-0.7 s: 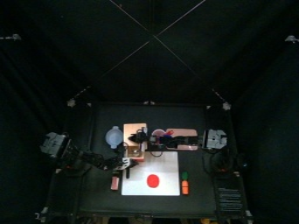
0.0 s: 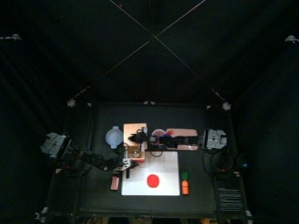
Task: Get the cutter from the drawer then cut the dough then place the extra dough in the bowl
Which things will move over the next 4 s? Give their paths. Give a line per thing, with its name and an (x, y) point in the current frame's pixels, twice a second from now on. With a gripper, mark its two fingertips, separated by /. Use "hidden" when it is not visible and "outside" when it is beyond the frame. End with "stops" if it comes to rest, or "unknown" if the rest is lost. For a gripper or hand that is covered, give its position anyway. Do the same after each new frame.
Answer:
left gripper: (139, 166)/(139, 164) (137, 170)/(137, 168) (133, 168)/(133, 166) (127, 158)/(127, 154) (122, 145)/(121, 139) (120, 142)/(119, 134) stops
right gripper: (128, 138)/(128, 139) (128, 138)/(128, 139) (128, 138)/(128, 139) (127, 139)/(127, 140) (130, 146)/(130, 149) (131, 149)/(131, 155) (131, 150)/(130, 157) stops

